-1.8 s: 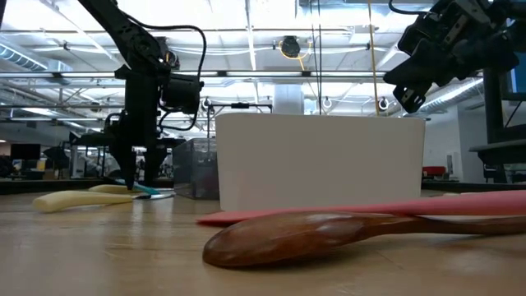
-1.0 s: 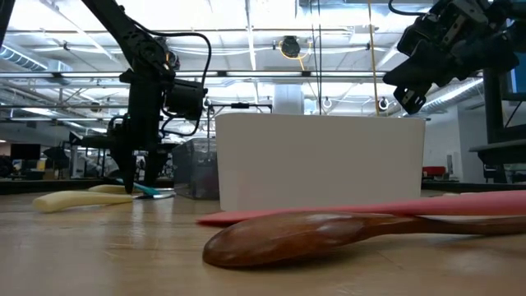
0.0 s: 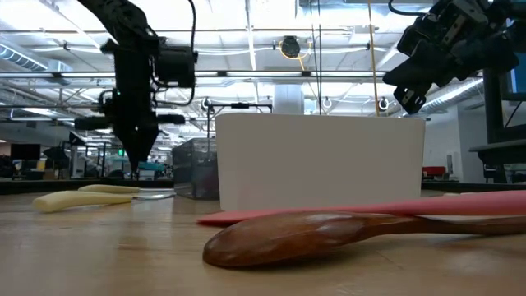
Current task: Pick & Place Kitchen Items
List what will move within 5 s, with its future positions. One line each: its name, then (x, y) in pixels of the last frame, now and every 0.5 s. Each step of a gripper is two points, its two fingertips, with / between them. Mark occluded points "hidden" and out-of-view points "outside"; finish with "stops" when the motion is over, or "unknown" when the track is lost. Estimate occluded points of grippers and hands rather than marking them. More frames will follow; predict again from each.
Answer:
teal plastic spoon: (140, 164) (138, 134) (180, 93) (217, 53) (250, 54) (284, 56) (313, 61) (327, 81) (337, 74) stops
robot's left gripper: (136, 168)/(138, 168) (141, 137)/(143, 136) (186, 97)/(188, 95) (224, 54)/(225, 53) (249, 25)/(250, 23) (284, 39)/(285, 37) (317, 65)/(318, 64) (329, 82)/(330, 80) (341, 75)/(342, 73) stops
robot's right gripper: (383, 77)/(383, 77) (383, 77)/(383, 77) (383, 77)/(383, 77) (361, 74)/(361, 74) (361, 75)/(361, 75) (362, 75)/(362, 75) (374, 58)/(374, 58) (386, 47)/(386, 47) (378, 59)/(378, 59) (358, 53)/(358, 62) (343, 60)/(345, 80)

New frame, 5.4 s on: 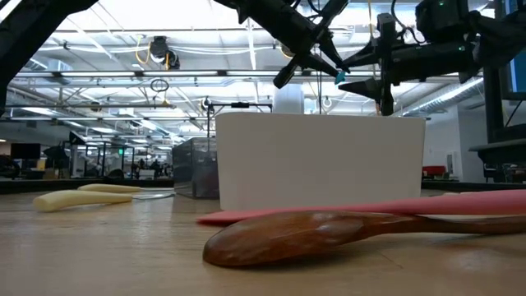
teal plastic spoon: (340, 75) (343, 74) (340, 81) (358, 99) (362, 80) (369, 65) (365, 92) (364, 113) (359, 128) hidden hidden
robot's left gripper: (347, 72)/(348, 71) (346, 74)/(348, 71) (340, 79)/(343, 75) (313, 72)/(316, 69) (268, 78)/(271, 76) (271, 77)/(274, 75) (273, 76)/(276, 74) stops
robot's right gripper: (336, 70)/(339, 89) (336, 80)/(337, 84) (341, 85)/(341, 86) (354, 101)/(354, 102) (358, 87)/(358, 88) (361, 78)/(361, 79) (358, 106)/(358, 108) (358, 123)/(359, 125) (357, 123)/(360, 129) (355, 94)/(356, 103) (362, 62)/(361, 70)

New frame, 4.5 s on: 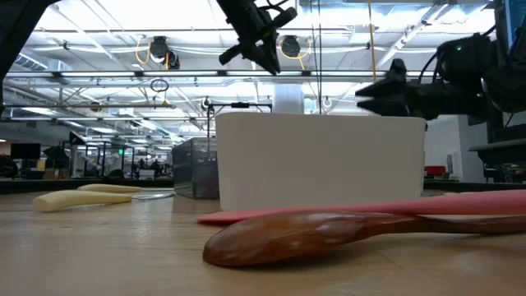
robot's left gripper: (277, 73)/(280, 71) (276, 75)/(279, 73) (271, 71)/(274, 69) (272, 68)/(275, 66) (280, 80)/(283, 79) (267, 100)/(270, 99) (279, 95)/(282, 93) (281, 106)/(284, 104) (280, 130)/(283, 128) (270, 140)/(275, 138) (261, 142)/(272, 135)
robot's right gripper: (355, 94)/(356, 103) (362, 62)/(361, 70) (366, 54)/(366, 54) (376, 43)/(376, 43) (382, 36)/(382, 36) (385, 38)/(385, 38) (380, 44)/(380, 44) (371, 64)/(371, 64) (390, 78)/(390, 78) (391, 74)/(391, 74) (392, 72)/(392, 72)

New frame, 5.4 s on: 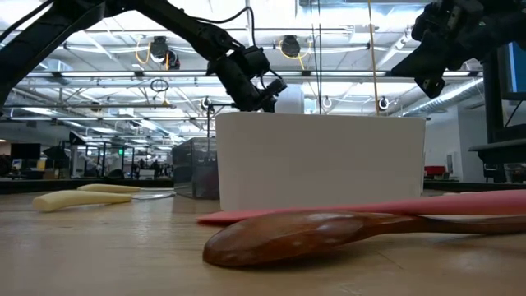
robot's left gripper: (268, 140)/(279, 132) (271, 153)/(284, 145) (247, 165)/(261, 160) (246, 177)/(260, 173) (246, 184)/(259, 180) (242, 187)/(256, 183) (244, 186)/(257, 183) stops

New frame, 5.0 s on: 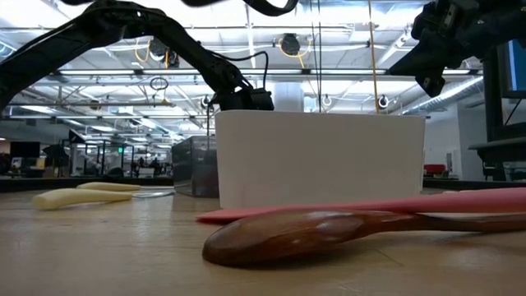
robot's left gripper: (247, 185)/(256, 183) (247, 185)/(257, 183) (248, 186)/(259, 183) (247, 186)/(254, 184) (247, 185)/(248, 184) (248, 184)/(248, 184) (254, 179)/(254, 179) (259, 174)/(259, 174) (285, 165)/(285, 165) (307, 90)/(307, 90) (325, 61)/(325, 61)

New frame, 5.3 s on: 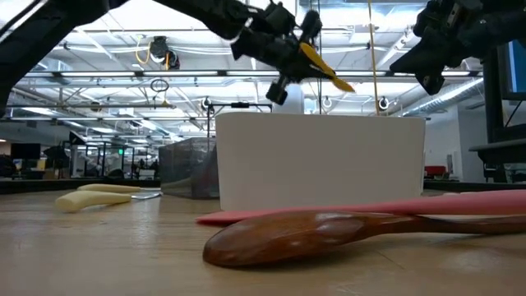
orange plastic spoon: (327, 69) (335, 81) (344, 94) (343, 91) (342, 87) (343, 86) (344, 86) (344, 85) (346, 91) (356, 110) (350, 123)
robot's left gripper: (332, 73)/(332, 73) (342, 98)/(342, 98) (350, 102)/(350, 102) (352, 94)/(352, 94) (347, 95)/(347, 95) (347, 94)/(347, 94) (351, 94)/(351, 94) (351, 95)/(351, 95) (348, 105)/(351, 100) (331, 110)/(336, 94) (331, 93)/(335, 76)
robot's right gripper: (391, 68)/(391, 68) (389, 63)/(389, 63) (388, 66)/(388, 66) (367, 58)/(367, 58) (362, 51)/(359, 53) (351, 67)/(345, 63) (333, 69)/(331, 61) (332, 75)/(332, 72) (336, 84)/(335, 84) (342, 101)/(342, 100) (337, 114)/(337, 114)

